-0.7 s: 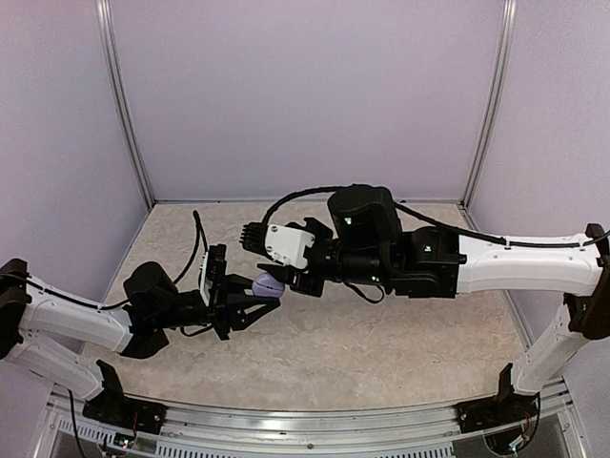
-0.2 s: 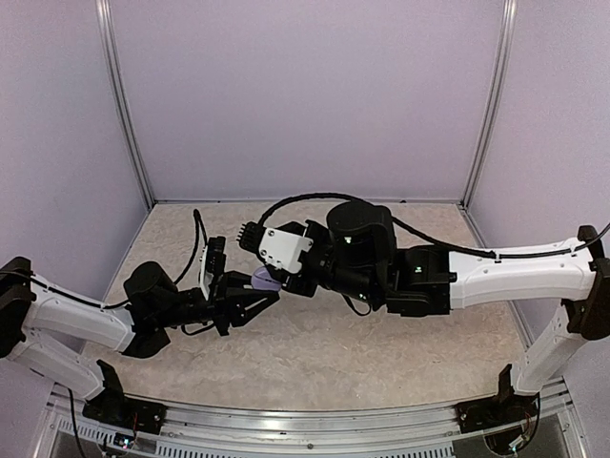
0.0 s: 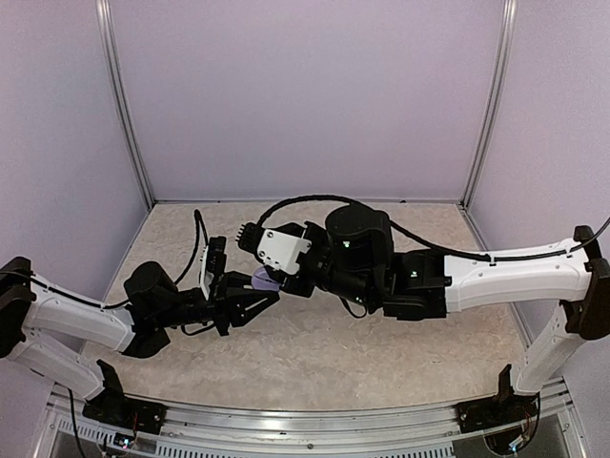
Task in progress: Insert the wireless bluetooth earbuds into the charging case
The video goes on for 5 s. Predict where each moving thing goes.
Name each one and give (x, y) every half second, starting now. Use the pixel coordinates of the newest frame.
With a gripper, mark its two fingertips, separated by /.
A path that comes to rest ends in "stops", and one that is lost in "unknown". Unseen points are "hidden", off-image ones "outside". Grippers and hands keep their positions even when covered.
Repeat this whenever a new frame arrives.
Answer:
round lavender charging case: (266, 281) (265, 275) (263, 265) (260, 250) (271, 260) (283, 271) (286, 274) (285, 277) stops
robot's left gripper: (276, 285)/(277, 293) (279, 291)/(279, 298) (269, 267)/(269, 274) (268, 255)/(270, 261) (286, 271)/(285, 277) (293, 282)/(292, 288) (296, 283)/(295, 288) (297, 281)/(295, 289) (295, 280)/(294, 291) (289, 276)/(288, 288) (288, 277)/(288, 285)
robot's right gripper: (258, 258)/(266, 236) (262, 263)/(270, 240) (290, 260)/(301, 225) (299, 280)/(307, 241) (292, 290)/(298, 247) (284, 298)/(287, 257) (283, 295)/(288, 258) (283, 293)/(287, 262) (283, 294)/(287, 264) (284, 299)/(287, 269) (284, 302)/(289, 263)

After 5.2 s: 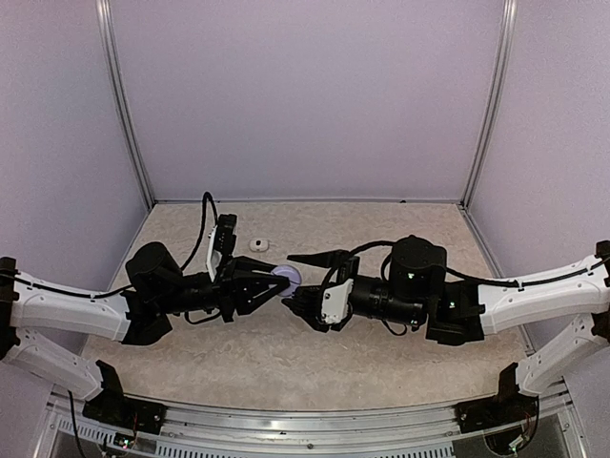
round lavender charging case: (285, 281) (283, 267) (284, 264) (288, 258) (289, 251) stops
robot's left gripper: (287, 273)/(287, 280) (285, 258)/(285, 264) (285, 258)/(287, 262) (285, 257)/(290, 265) (234, 224)/(250, 233) (208, 235)/(232, 229) (205, 239)/(230, 232) (205, 240)/(231, 233) (204, 242)/(230, 235) (215, 219)/(244, 210) (220, 210)/(252, 203)
robot's right gripper: (284, 300)/(290, 258) (281, 288)/(289, 250) (278, 282)/(287, 246) (278, 277)/(285, 249) (292, 252)/(302, 229) (281, 247)/(291, 234) (284, 249)/(294, 239) (284, 248)/(294, 238) (282, 258)/(299, 242) (287, 240)/(308, 220) (330, 206)/(357, 189)

